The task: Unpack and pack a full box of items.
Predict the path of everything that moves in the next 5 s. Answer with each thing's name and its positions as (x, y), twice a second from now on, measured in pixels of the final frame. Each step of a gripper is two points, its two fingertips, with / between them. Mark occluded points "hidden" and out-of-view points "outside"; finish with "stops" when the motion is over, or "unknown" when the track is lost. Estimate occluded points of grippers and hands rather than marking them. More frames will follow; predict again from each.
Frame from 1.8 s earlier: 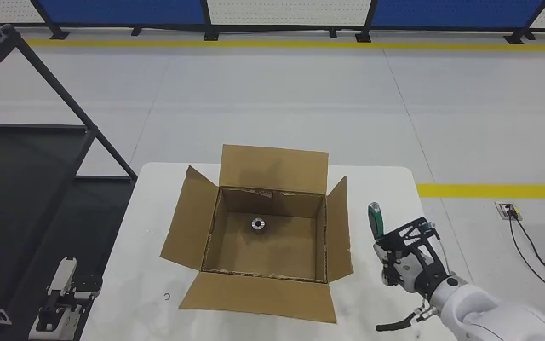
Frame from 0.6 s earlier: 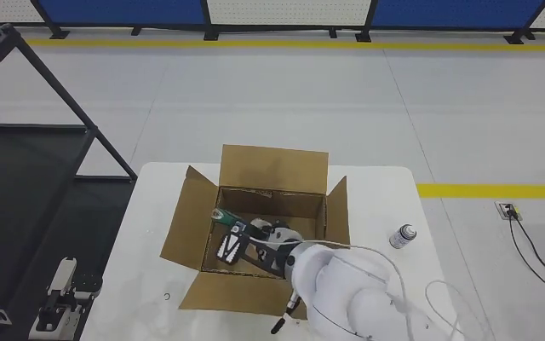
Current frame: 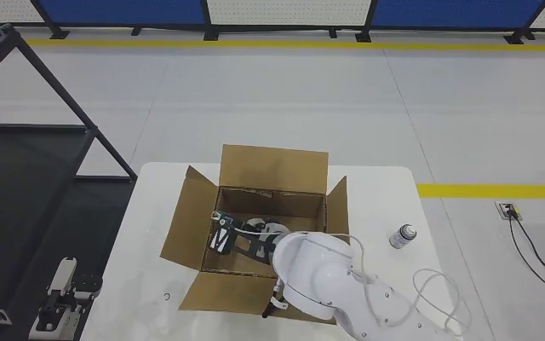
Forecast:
green-handled ratchet wrench: (251, 228) (261, 233) (266, 241) hidden hidden hidden hidden (272, 251) stops
robot's right gripper: (252, 233)/(254, 229) (260, 236)/(261, 233) (268, 245)/(268, 242) (270, 251)/(271, 247) (271, 256)/(274, 244) (267, 248)/(271, 233) (259, 221)/(259, 220) (310, 191)/(311, 190) (389, 196)/(390, 196) (370, 207)/(423, 201) (384, 208)/(439, 210)

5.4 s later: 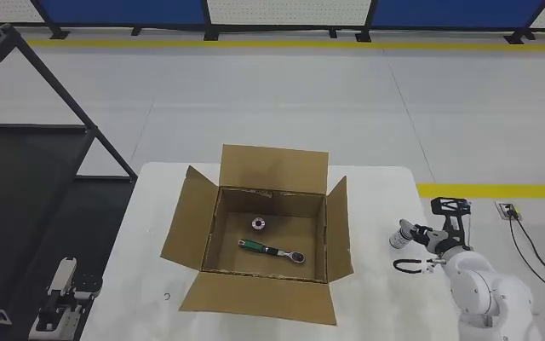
small spray can: (403, 236) (403, 236) (406, 232) (405, 213) (356, 207) (306, 220) (295, 218) (291, 223) (287, 224) stops
robot's right gripper: (398, 222)/(449, 225) (389, 230)/(436, 230) (397, 232)/(417, 231) (411, 203)/(425, 202) (355, 204)/(372, 196) (285, 223)/(299, 211) (284, 216)/(295, 207) (284, 230)/(294, 221) (278, 228)/(288, 219) stops

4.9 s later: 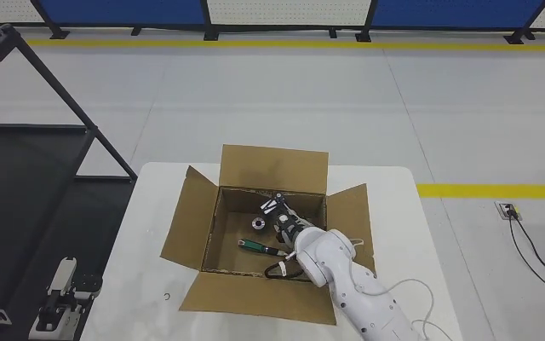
robot's left gripper: (87, 277)/(66, 259) (87, 277)/(66, 259) (87, 277)/(66, 259) (87, 277)/(66, 259) (95, 256)/(68, 239) (115, 243)/(97, 217) (115, 243)/(97, 217) (150, 239)/(124, 200) (155, 241)/(131, 198) (162, 242)/(153, 203) (192, 241)/(190, 204)
robot's right gripper: (277, 226)/(287, 218) (264, 237)/(300, 210) (258, 230)/(308, 198) (262, 228)/(314, 196) (262, 226)/(315, 191) (351, 216)/(375, 187) (353, 215)/(377, 187) (351, 216)/(362, 208) (360, 214)/(369, 209) (348, 212)/(363, 218) (328, 227)/(344, 229)

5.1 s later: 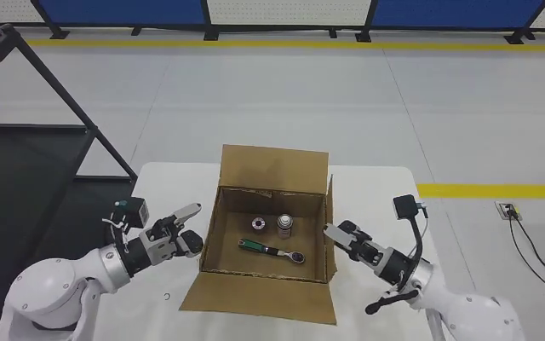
robot's left gripper: (199, 241)/(197, 203) (215, 241)/(217, 201) (224, 243)/(230, 205) (241, 246)/(254, 209) (243, 252)/(260, 214) (244, 252)/(261, 214) (244, 253)/(261, 214) (244, 253)/(260, 213) (243, 250)/(258, 210) (238, 243)/(247, 205) (206, 267)/(199, 251)
robot's right gripper: (325, 229)/(338, 230) (309, 225)/(320, 233) (288, 232)/(303, 240) (276, 233)/(297, 244) (270, 239)/(298, 249) (272, 240)/(297, 248) (270, 243)/(295, 251) (265, 244)/(293, 252) (266, 242)/(292, 250) (280, 224)/(293, 234) (296, 215)/(303, 228)

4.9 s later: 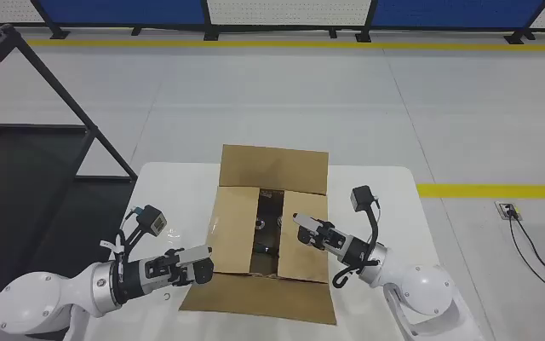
brown cardboard box: (266, 237) (266, 237) (266, 237) (266, 237) (266, 237) (266, 237) (266, 237) (266, 236) (267, 229) (267, 225) (267, 223)
robot's left gripper: (211, 265)/(208, 248) (206, 266)/(200, 251) (182, 262)/(156, 277) (173, 286)/(149, 321) (168, 285)/(156, 315) (148, 311)/(118, 300) (156, 314)/(134, 288) (185, 313)/(170, 268) (196, 283)/(171, 242) (195, 259)/(164, 217) (198, 247)/(166, 205)
robot's right gripper: (295, 216)/(302, 228) (296, 215)/(304, 228) (317, 185)/(308, 207) (331, 163)/(314, 191) (335, 162)/(314, 191) (337, 160)/(315, 188) (340, 160)/(319, 188) (340, 159)/(327, 179) (340, 157)/(329, 180) (346, 141)/(336, 169) (349, 135)/(341, 169)

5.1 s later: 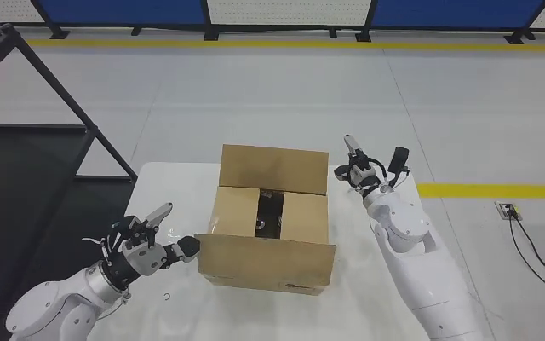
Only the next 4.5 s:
brown cardboard box: (267, 223) (267, 223) (266, 235) stops
robot's left gripper: (198, 245)/(167, 202) (204, 242)/(177, 199) (204, 239)/(177, 196) (204, 235)/(176, 193) (203, 234)/(175, 191) (199, 225)/(169, 185) (201, 226)/(172, 186) (198, 224)/(165, 184) (153, 212)/(93, 183) (147, 214)/(84, 187)
robot's right gripper: (348, 135)/(341, 169) (337, 135)/(329, 169) (334, 152)/(321, 180) (325, 179)/(319, 202) (319, 183)/(315, 208) (317, 186)/(313, 211) (316, 194)/(313, 218) (309, 197)/(312, 223) stops

